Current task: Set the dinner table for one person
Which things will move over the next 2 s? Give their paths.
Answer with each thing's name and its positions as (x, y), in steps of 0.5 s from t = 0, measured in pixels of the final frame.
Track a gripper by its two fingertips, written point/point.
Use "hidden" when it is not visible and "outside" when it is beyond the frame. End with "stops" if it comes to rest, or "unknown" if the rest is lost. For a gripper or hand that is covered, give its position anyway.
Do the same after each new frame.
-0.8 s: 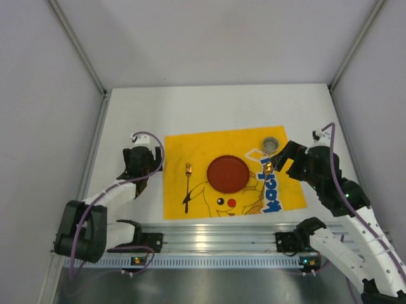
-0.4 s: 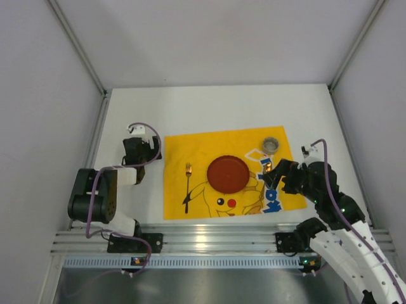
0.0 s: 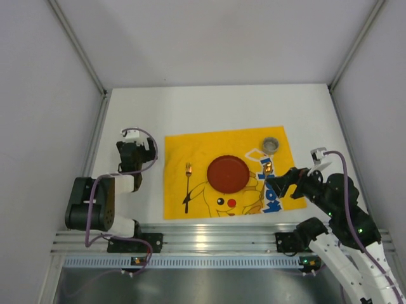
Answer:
robot's right gripper: (268, 178)/(285, 174) (272, 171)/(291, 168) (283, 159)/(305, 161) (279, 146)/(300, 144) (277, 144)/(298, 141)

